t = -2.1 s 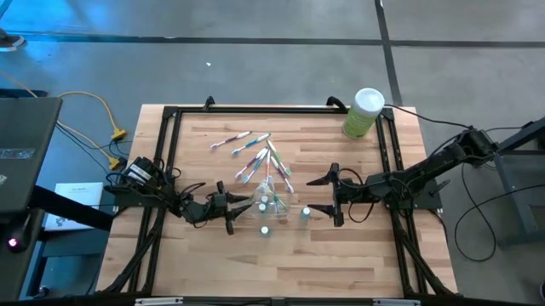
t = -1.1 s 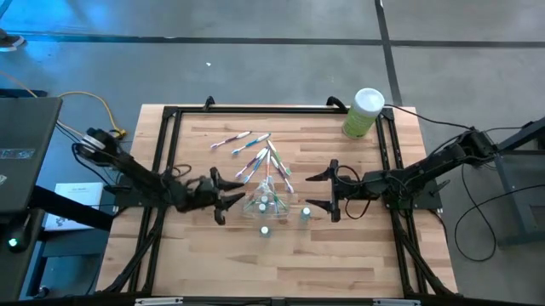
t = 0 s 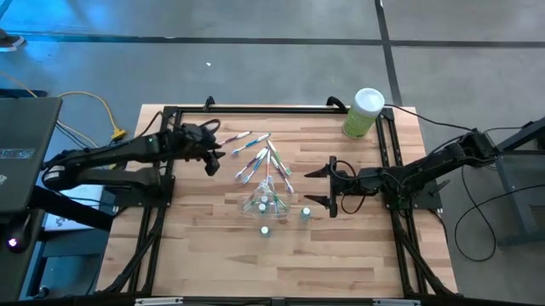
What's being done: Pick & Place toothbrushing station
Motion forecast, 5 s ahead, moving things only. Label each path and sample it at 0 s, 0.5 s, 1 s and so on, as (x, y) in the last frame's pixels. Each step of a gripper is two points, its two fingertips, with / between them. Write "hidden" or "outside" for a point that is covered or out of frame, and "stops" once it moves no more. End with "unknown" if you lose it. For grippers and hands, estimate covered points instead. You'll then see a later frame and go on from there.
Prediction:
pink and white toothbrush: (231, 139) (231, 139) (231, 139) (230, 139) (228, 137) (231, 137) (232, 131) (243, 186) (282, 229) (294, 227) (301, 224)
robot's left gripper: (221, 144)/(225, 151) (209, 137)/(214, 142) (213, 139)/(218, 143) (212, 142)/(218, 146) (213, 145)/(213, 145) (216, 146)/(217, 147) (220, 143)/(220, 143) (226, 178)/(226, 178) (267, 212)/(267, 212) (288, 209)/(288, 209) (289, 209)/(289, 209)
robot's right gripper: (303, 195)/(304, 177) (304, 197)/(304, 178) (304, 197)/(304, 178) (304, 197)/(304, 178) (301, 199)/(302, 181) (300, 198)/(301, 181) (300, 197)/(300, 180) (302, 205)/(299, 188) (306, 215)/(300, 200) (307, 229)/(300, 214) (305, 231)/(297, 216)

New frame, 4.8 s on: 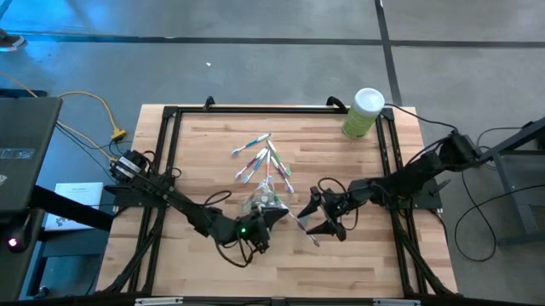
pink and white toothbrush: (301, 226) (301, 222) (301, 222) (300, 219) (298, 216) (295, 209) (286, 201) (276, 196) stops
robot's left gripper: (289, 209)/(289, 209) (289, 207)/(289, 207) (289, 206)/(289, 206) (290, 203)/(290, 203) (291, 210)/(291, 209) (278, 209)/(279, 211) (263, 191)/(265, 194) (262, 189)/(265, 192) (262, 184)/(265, 187) stops
robot's right gripper: (306, 232)/(297, 218) (303, 228)/(296, 214) (299, 225)/(295, 218) (296, 219)/(296, 219) (296, 218)/(296, 218) (294, 210)/(294, 210) (286, 204)/(286, 203) (276, 193)/(276, 192) (278, 197)/(278, 196) (277, 199)/(278, 195) (277, 204)/(278, 192)

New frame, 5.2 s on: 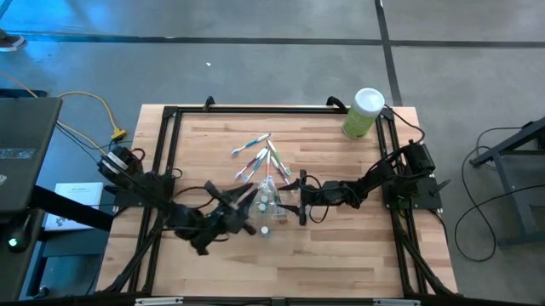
robot's left gripper: (253, 183)/(258, 187) (242, 163)/(252, 174) (216, 121)/(227, 131) (197, 125)/(210, 135) (190, 109)/(205, 116) (224, 121)/(231, 132) (231, 144)/(233, 154) (234, 154)/(235, 163) (236, 160)/(236, 169) (237, 166)/(237, 177) (238, 168)/(237, 178)
robot's right gripper: (277, 205)/(278, 190) (281, 196)/(283, 181) (290, 192)/(291, 177) (290, 190)/(292, 175) (290, 190)/(291, 175) (290, 191)/(291, 176) (293, 196)/(295, 181) (310, 215)/(310, 200) (305, 215)/(307, 201) (303, 218)/(305, 204) (301, 220)/(303, 206)

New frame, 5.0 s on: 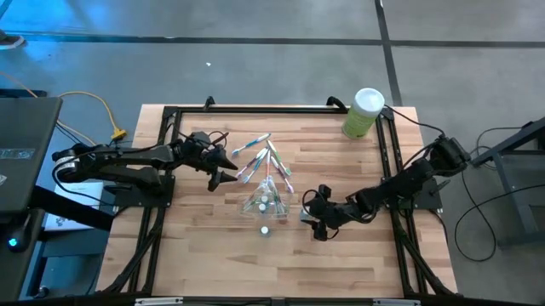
small teal bottle with white cap: (305, 214) (305, 214) (296, 214) (282, 208) (271, 208) (271, 205) (269, 204) (268, 201) stops
robot's right gripper: (301, 220)/(303, 206) (302, 215)/(303, 211) (296, 217)/(296, 212) (276, 214)/(276, 208) (268, 210)/(268, 205) (267, 206)/(267, 201) (267, 207)/(267, 202) (264, 208)/(265, 192) (267, 220)/(266, 202) (284, 215)/(284, 198) (284, 213)/(285, 197)

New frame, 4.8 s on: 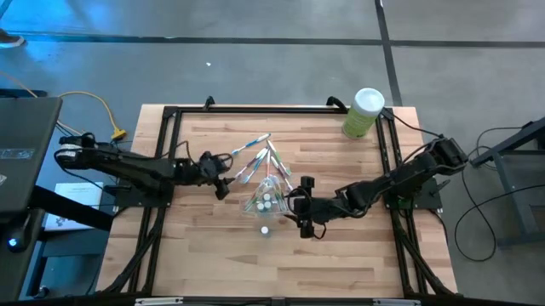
pink and white toothbrush: (250, 163) (250, 163) (250, 163) (252, 165) (251, 164) (243, 163) (241, 186) (246, 219) (246, 225) (231, 205) (226, 195)
robot's left gripper: (230, 167)/(235, 177) (234, 171)/(240, 181) (237, 168)/(244, 177) (239, 176)/(240, 178) (238, 174)/(238, 174) (229, 162)/(229, 162) (229, 193)/(229, 193) (239, 222)/(239, 222) (234, 221)/(234, 221) (222, 201)/(222, 201) (215, 188)/(215, 188)

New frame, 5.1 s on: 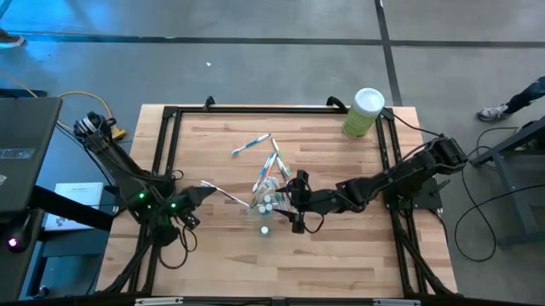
robot's left gripper: (216, 188)/(216, 188) (222, 186)/(222, 186) (227, 187)/(227, 187) (232, 189)/(232, 189) (228, 162)/(228, 162) (216, 158)/(216, 158) (218, 160)/(218, 160) (213, 155)/(216, 165) (212, 158)/(216, 172) (217, 173)/(219, 188) (216, 173)/(219, 187)

